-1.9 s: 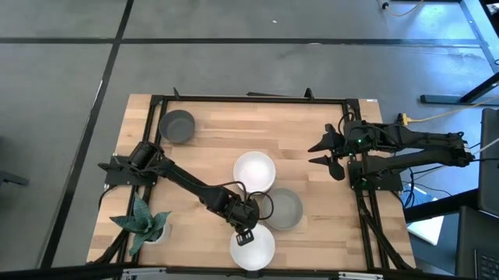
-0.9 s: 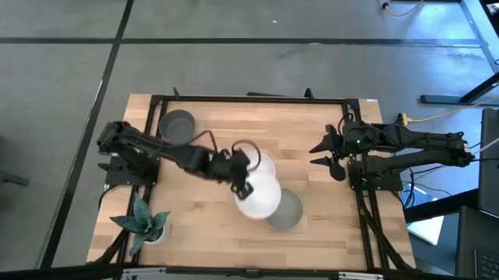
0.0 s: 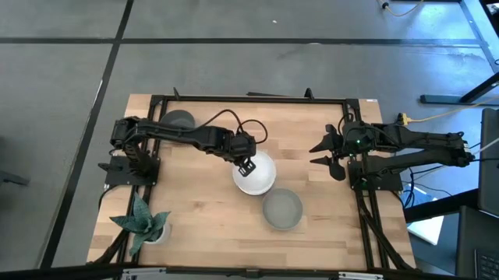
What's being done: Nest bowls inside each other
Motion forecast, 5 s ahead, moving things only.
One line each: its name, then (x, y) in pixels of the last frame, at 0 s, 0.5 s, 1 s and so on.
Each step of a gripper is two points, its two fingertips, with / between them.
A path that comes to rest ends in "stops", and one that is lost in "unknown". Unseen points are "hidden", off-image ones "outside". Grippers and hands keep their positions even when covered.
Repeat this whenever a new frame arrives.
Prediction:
light grey bowl: (282, 208) (282, 208) (282, 208) (282, 208) (282, 208) (282, 208) (284, 208) (285, 202) (287, 195) (280, 182) (263, 171)
robot's left gripper: (243, 156)/(243, 156) (243, 156)/(245, 159) (249, 159)/(252, 164) (243, 166)/(246, 173) (242, 174)/(245, 181) (242, 177)/(244, 184) (242, 177)/(244, 184) (242, 177)/(244, 184) (239, 177)/(241, 183) (231, 176)/(234, 182) (225, 169)/(228, 175)
robot's right gripper: (311, 162)/(310, 153) (311, 162)/(310, 153) (311, 163)/(310, 154) (305, 170)/(307, 162) (295, 188)/(296, 180) (293, 194)/(295, 187) (294, 196)/(295, 189) (294, 193)/(294, 192) (293, 186)/(293, 186) (279, 156)/(279, 156) (264, 152)/(264, 152)

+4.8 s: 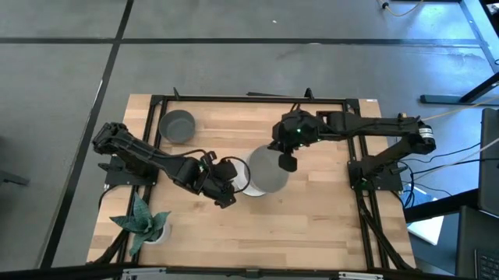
light grey bowl: (267, 169) (256, 173) stops
robot's left gripper: (230, 173)/(233, 180) (217, 159)/(220, 166) (205, 156)/(208, 162) (196, 150)/(199, 155) (194, 148)/(196, 154) (193, 143)/(196, 149) (192, 138)/(195, 143) (192, 130)/(196, 135) (192, 125)/(197, 129) (187, 123)/(192, 126) (191, 130)/(196, 132)
robot's right gripper: (269, 148)/(269, 148) (256, 155)/(256, 154) (258, 155)/(258, 155) (259, 157)/(259, 156) (249, 154)/(252, 149) (251, 138)/(255, 130) (263, 141)/(267, 132) (289, 146)/(293, 138) (295, 143)/(299, 136) stops

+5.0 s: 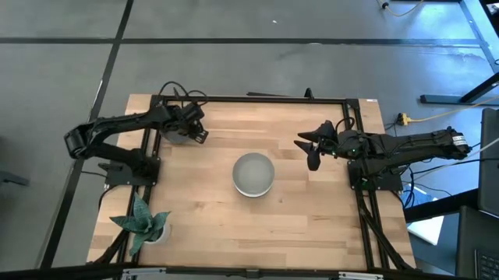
dark grey bowl: (177, 127) (177, 127) (177, 127) (185, 119) (207, 119) (233, 136) (239, 150) (244, 165) stops
robot's left gripper: (191, 130)/(196, 132) (191, 131)/(196, 134) (192, 132)/(194, 133) (195, 133)/(195, 133) (212, 124)/(212, 124) (236, 161)/(236, 161) (245, 182)/(245, 182) (243, 184)/(243, 184) (241, 183)/(241, 184) (247, 184)/(246, 191) (239, 143)/(240, 153)

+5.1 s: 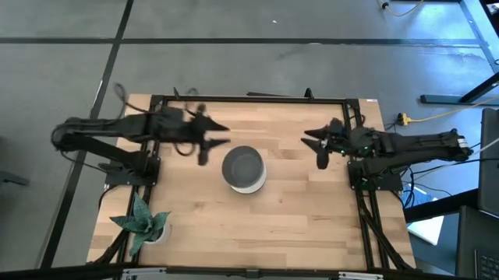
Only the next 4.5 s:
robot's left gripper: (231, 132)/(232, 142) (195, 111)/(199, 119) (183, 110)/(188, 117) stops
robot's right gripper: (300, 140)/(303, 133) (324, 121)/(328, 115) (324, 126)/(328, 120) stops

